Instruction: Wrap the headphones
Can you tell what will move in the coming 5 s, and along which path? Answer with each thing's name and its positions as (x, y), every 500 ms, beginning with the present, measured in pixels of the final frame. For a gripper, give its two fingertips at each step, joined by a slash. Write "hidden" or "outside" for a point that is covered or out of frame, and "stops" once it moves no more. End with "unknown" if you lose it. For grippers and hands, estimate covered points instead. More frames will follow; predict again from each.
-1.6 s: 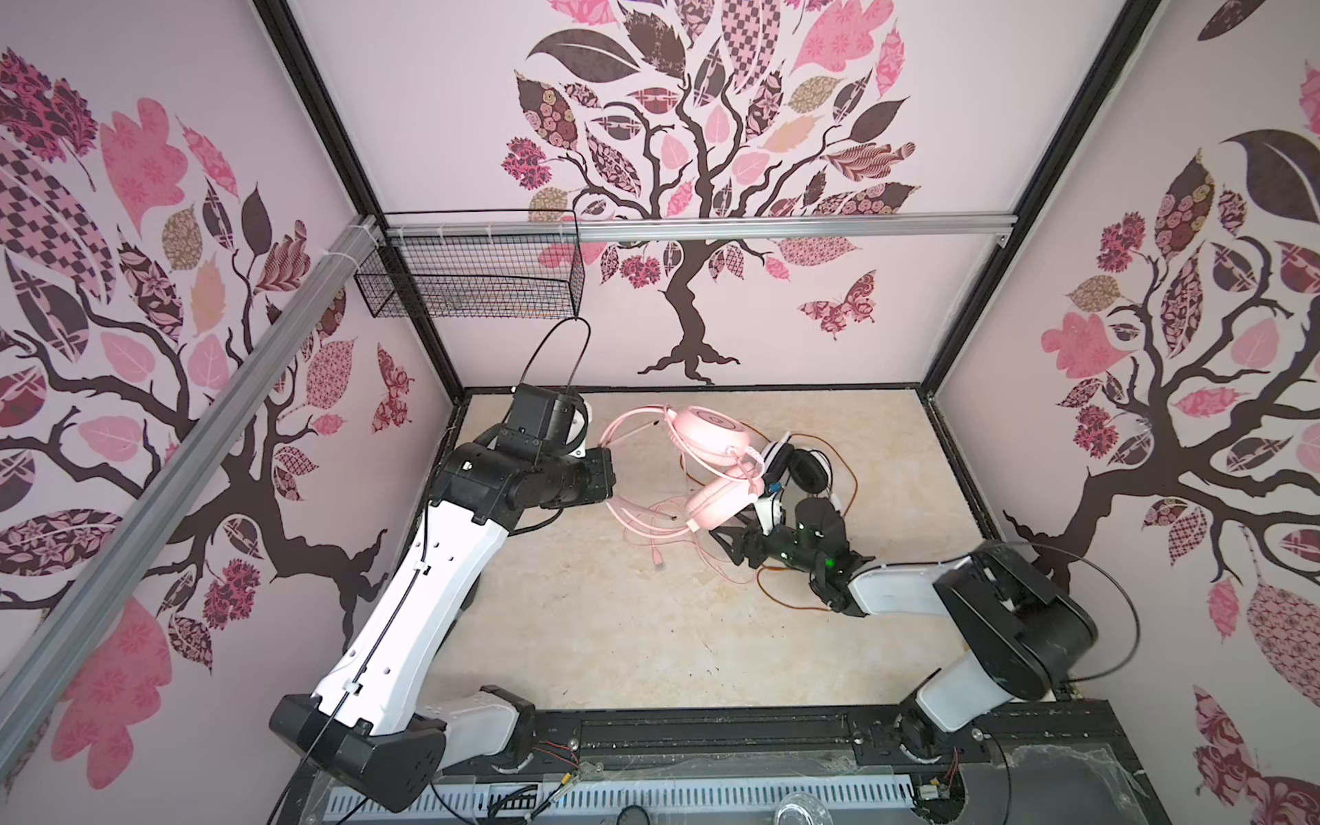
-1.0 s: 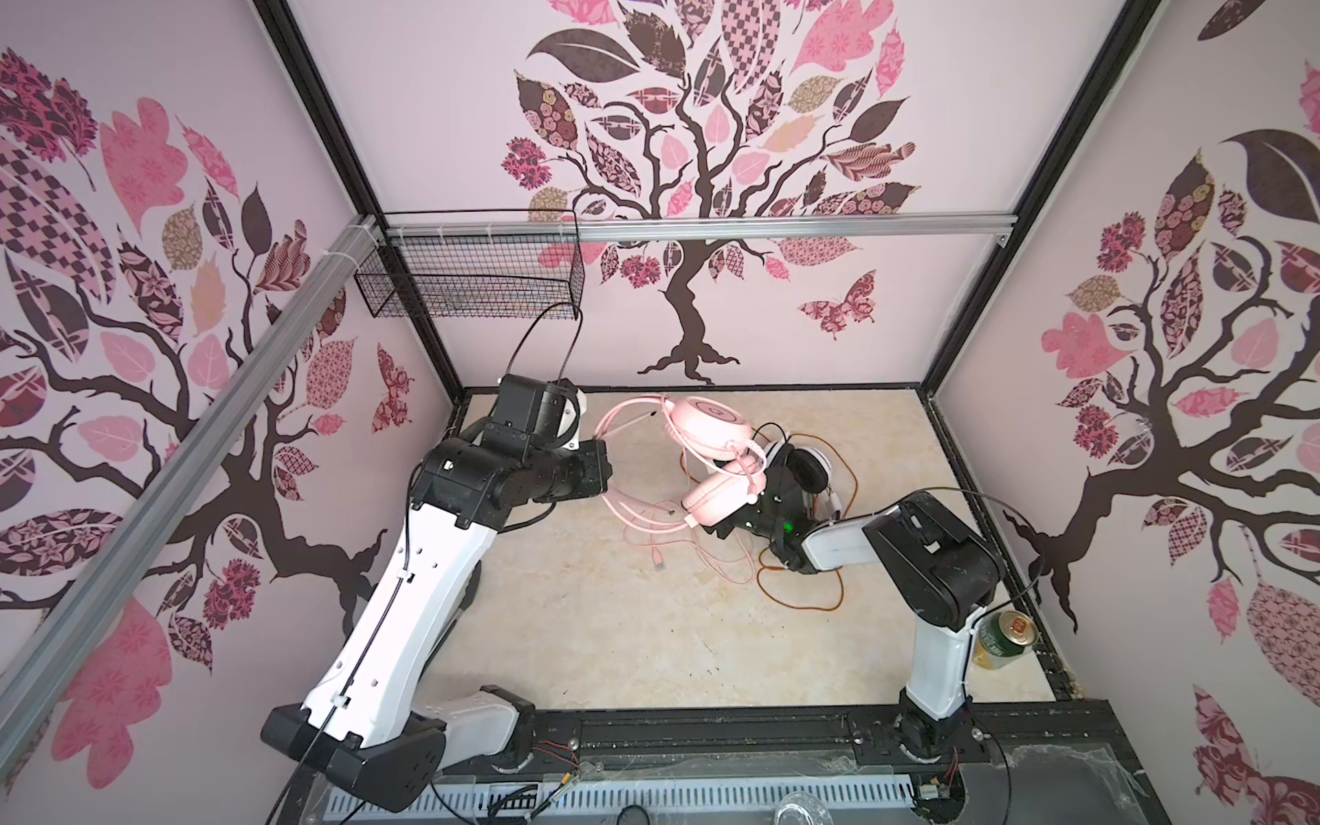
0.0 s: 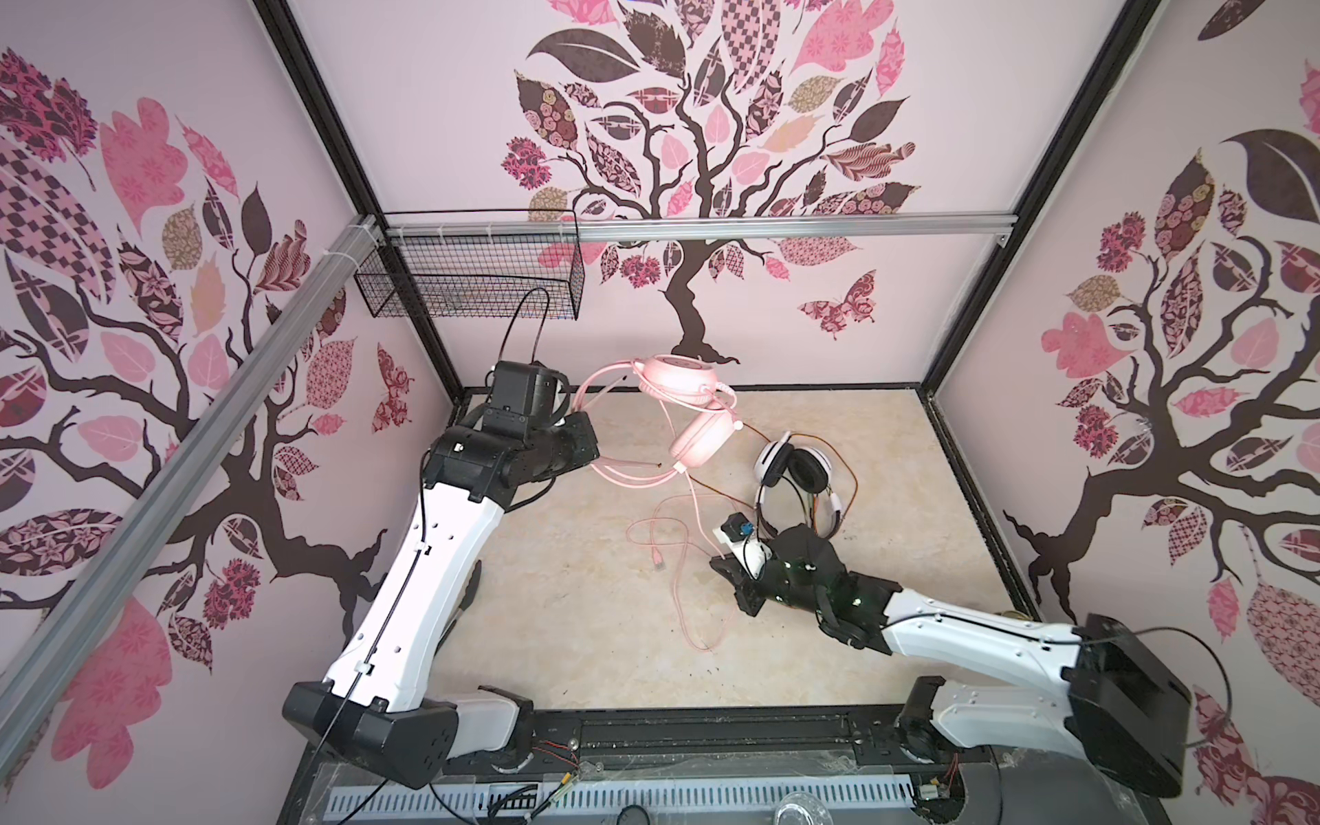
pink headphones with cable: (654, 423) (658, 436) (663, 449) (666, 460) (662, 465) (655, 469) (651, 492) (688, 543) (703, 561) (695, 532) (676, 497)
robot's left gripper: (588, 442)/(590, 442) (585, 459)/(587, 459) (593, 463)/(595, 463) (589, 473)/(591, 472) (585, 472)/(587, 472) (575, 474)/(577, 474) (570, 485)/(572, 485) (617, 538)/(619, 538) (630, 549)/(632, 549) (631, 537)/(633, 537) (591, 489)/(593, 489)
robot's right gripper: (711, 564)/(712, 563) (718, 557)/(719, 554) (701, 567)/(702, 565) (712, 516)/(714, 514) (722, 477)/(740, 463) (762, 444)/(788, 431) (768, 428)/(770, 427) (737, 412)/(739, 410) (704, 440)/(705, 438) (708, 474)/(730, 444) (720, 539)/(747, 517)

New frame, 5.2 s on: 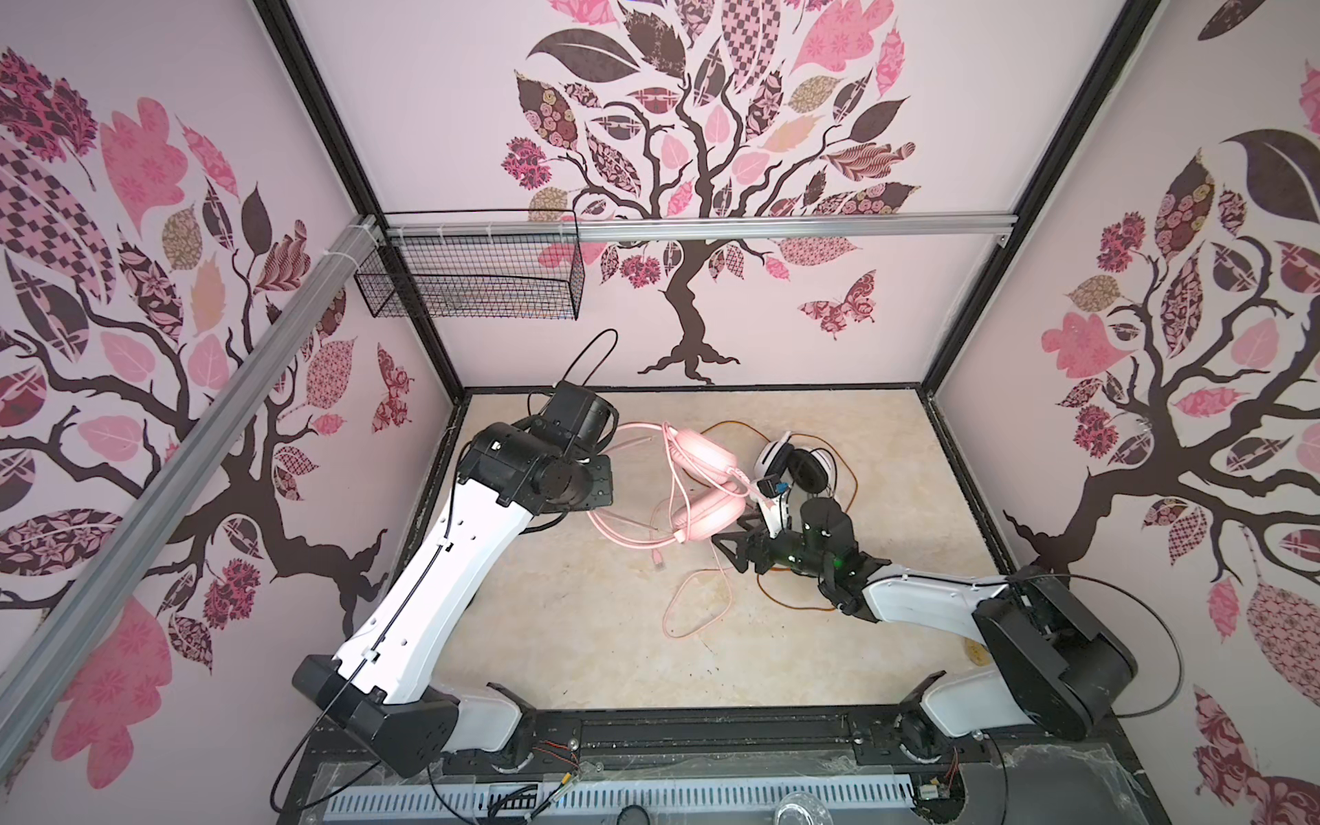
pink headphones with cable: (668, 485) (666, 483) (658, 464) (649, 445) (643, 437) (639, 434) (625, 442) (622, 469) (632, 488) (641, 499) (666, 536)
robot's left gripper: (588, 490)/(590, 490) (585, 488)/(587, 488) (563, 462)/(565, 461) (570, 459)/(572, 459) (570, 457)/(572, 456) (565, 449)/(567, 448) (539, 448)/(541, 447) (542, 465)/(544, 465) (541, 481)/(543, 481) (534, 480)/(536, 480) (588, 506)/(590, 507)
robot's right gripper: (712, 538)/(736, 521) (707, 551)/(726, 540) (702, 560)/(716, 551) (680, 566)/(691, 554) (675, 570)/(677, 568) (677, 618)/(678, 616) (700, 608)/(702, 606) (735, 531)/(737, 529) (738, 479)/(739, 477) (739, 471)/(741, 469) (733, 469)/(735, 466)

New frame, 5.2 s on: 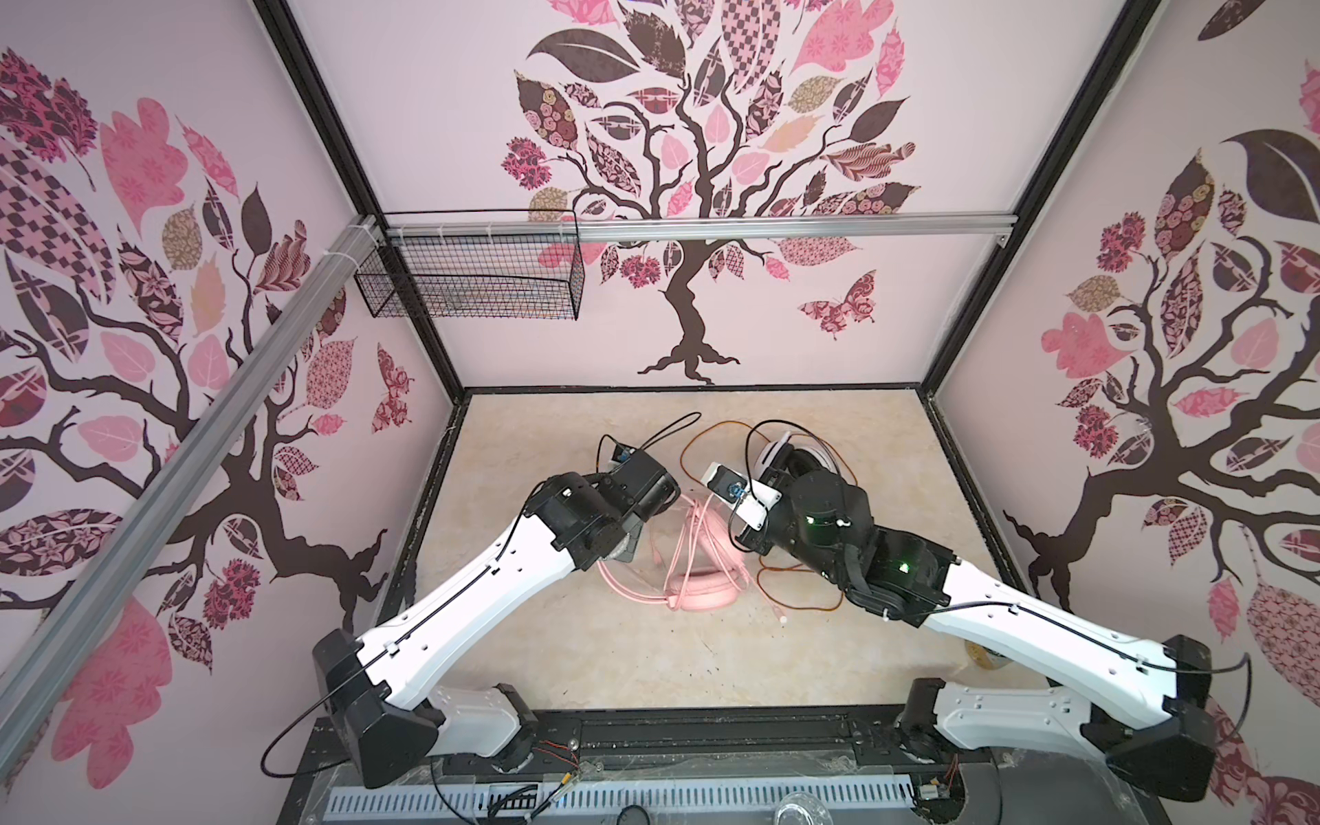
pink headphones with cable: (676, 551) (683, 555) (688, 547) (690, 499) (674, 467) (640, 430) (633, 408) (642, 405) (634, 431) (626, 457) (617, 476)
robot's left gripper: (600, 525)/(602, 525) (626, 536)/(628, 536) (614, 524)/(616, 525) (606, 480)/(608, 480) (582, 452)/(585, 452) (547, 434)/(550, 434) (563, 427)/(565, 426) (572, 432)/(574, 431) (520, 454)/(523, 453) (532, 471)/(534, 470) (531, 487)/(533, 486)
robot's right gripper: (722, 481)/(724, 479) (725, 484)/(726, 482) (713, 498)/(722, 487) (699, 519)/(715, 501) (698, 534)/(712, 519) (700, 547)/(700, 547) (686, 571)/(687, 570) (670, 594)/(671, 592) (691, 590)/(692, 588) (714, 518)/(716, 516) (710, 459)/(724, 448)

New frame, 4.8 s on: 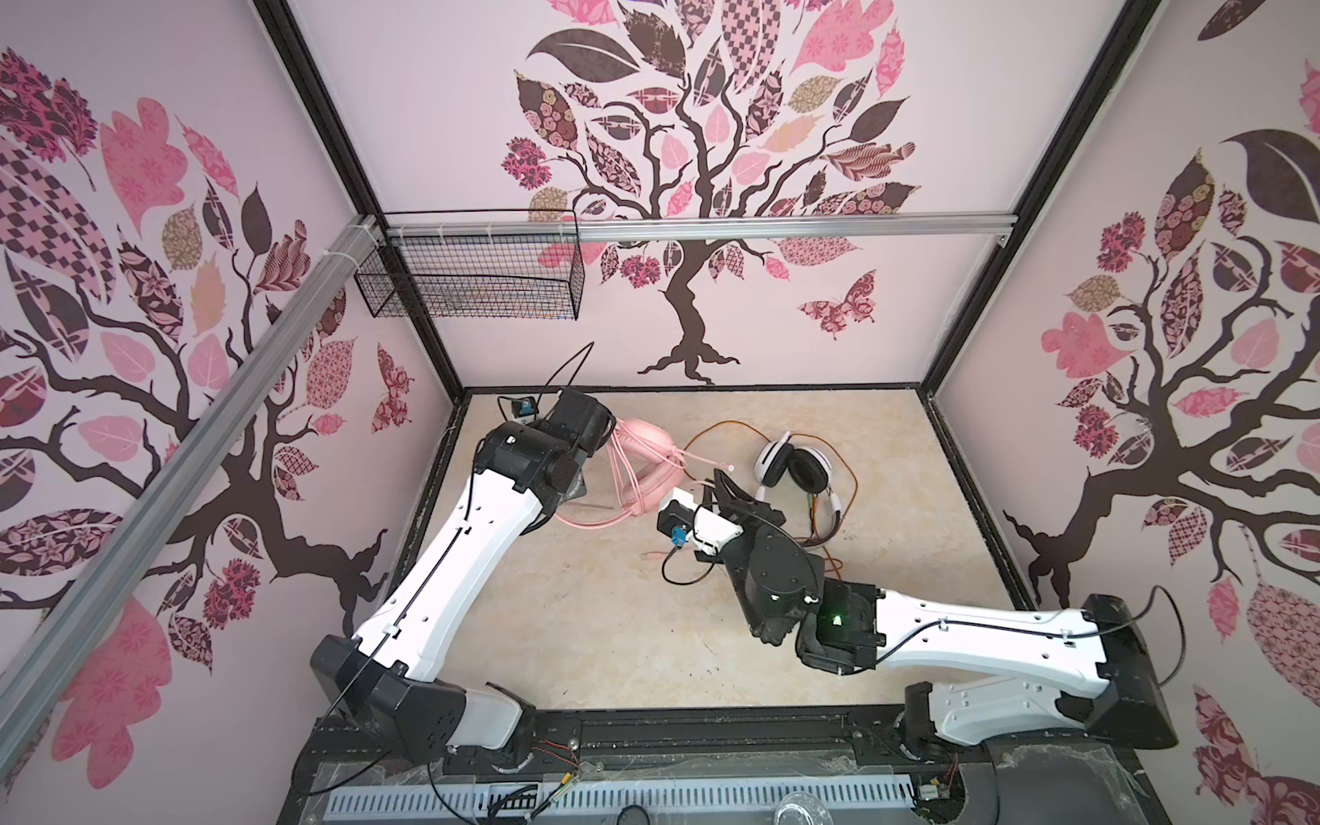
pink headphones with cable: (621, 472) (613, 481) (619, 488) (634, 497) (627, 489) (679, 537) (709, 569) (707, 560) (698, 542) (675, 491) (671, 483)
robot's left gripper: (534, 484)/(536, 483) (529, 494)/(531, 494) (535, 497)/(537, 496) (556, 503)/(558, 503) (543, 489)/(544, 488) (617, 523)/(619, 524) (639, 537)/(641, 538) (633, 534)/(635, 535) (635, 531)/(637, 531) (590, 487)/(592, 487) (588, 482)/(590, 482)
robot's right gripper: (709, 479)/(718, 470) (726, 436)/(728, 434) (713, 453)/(715, 451) (696, 471)/(697, 469) (723, 465)/(724, 463) (706, 472)/(707, 470) (701, 483)/(703, 480) (728, 455)/(730, 452) (725, 490)/(738, 475) (699, 538)/(716, 515) (694, 568)/(710, 548)

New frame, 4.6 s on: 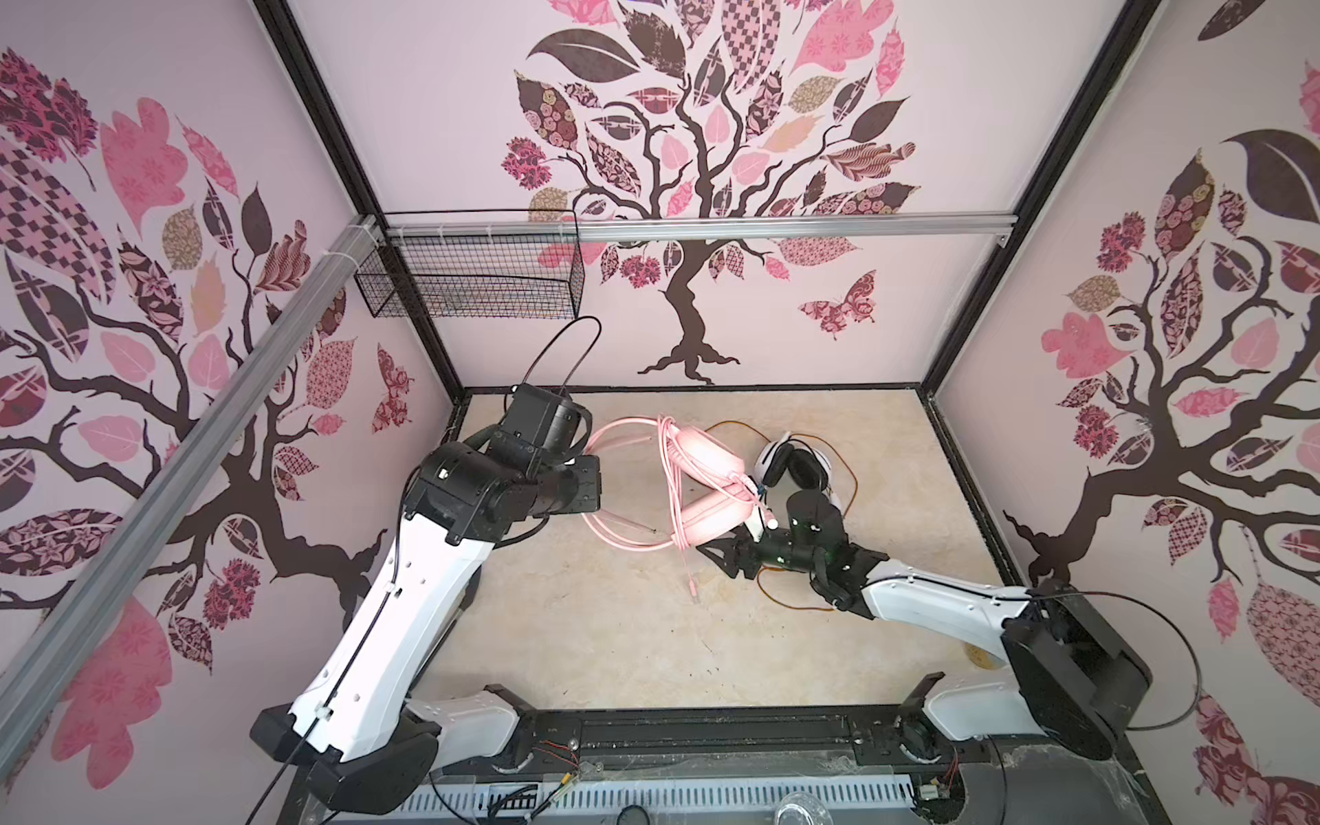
pink headphones with cable: (670, 483) (671, 483) (672, 483) (668, 474) (659, 460) (651, 446) (652, 479) (654, 524) (682, 585) (698, 622) (706, 624)
robot's left gripper: (586, 484)/(588, 484) (588, 482)/(590, 482) (588, 481)/(591, 481) (587, 481)/(589, 481) (582, 476)/(584, 476) (575, 450)/(577, 449) (557, 470)/(558, 470) (578, 499)/(580, 500) (631, 525)/(633, 526) (639, 560)/(640, 561) (646, 571)/(647, 572)
robot's right gripper: (697, 545)/(714, 521) (689, 569)/(707, 550) (662, 560)/(685, 549) (663, 564)/(681, 559) (674, 575)/(678, 574) (691, 642)/(693, 638) (712, 657)/(714, 651) (749, 602)/(751, 596) (775, 573)/(777, 568) (775, 579)/(778, 574) (764, 568)/(767, 563)

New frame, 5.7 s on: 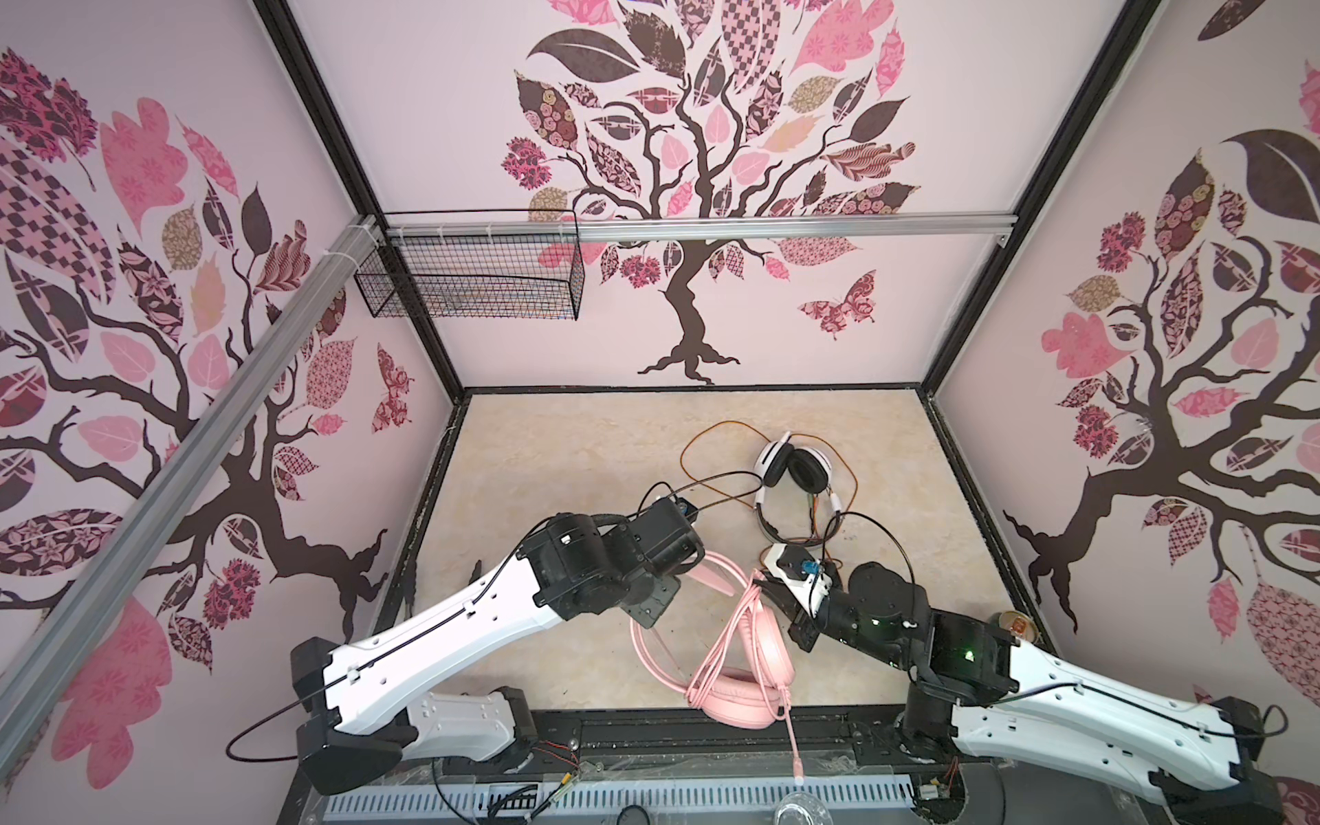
pink headphones with cable: (714, 639) (714, 650) (709, 645) (709, 627) (676, 550) (645, 506) (616, 482) (587, 459) (574, 451) stops
robot's left gripper: (652, 582)/(653, 583) (652, 586)/(653, 587) (650, 589)/(651, 591) (646, 580)/(647, 582) (625, 545)/(627, 546) (558, 488)/(560, 488) (528, 472)/(529, 471) (526, 479)/(527, 478) (522, 483)/(531, 477) (504, 479)/(538, 457) (579, 425)/(625, 406)
robot's right gripper: (754, 580)/(756, 576) (746, 594)/(748, 589) (753, 591)/(773, 561) (769, 589)/(809, 564) (790, 582)/(831, 570) (775, 600)/(820, 581) (773, 601)/(818, 581) (772, 603)/(817, 581) (771, 603)/(816, 582) (771, 603)/(815, 582) (770, 592)/(818, 573)

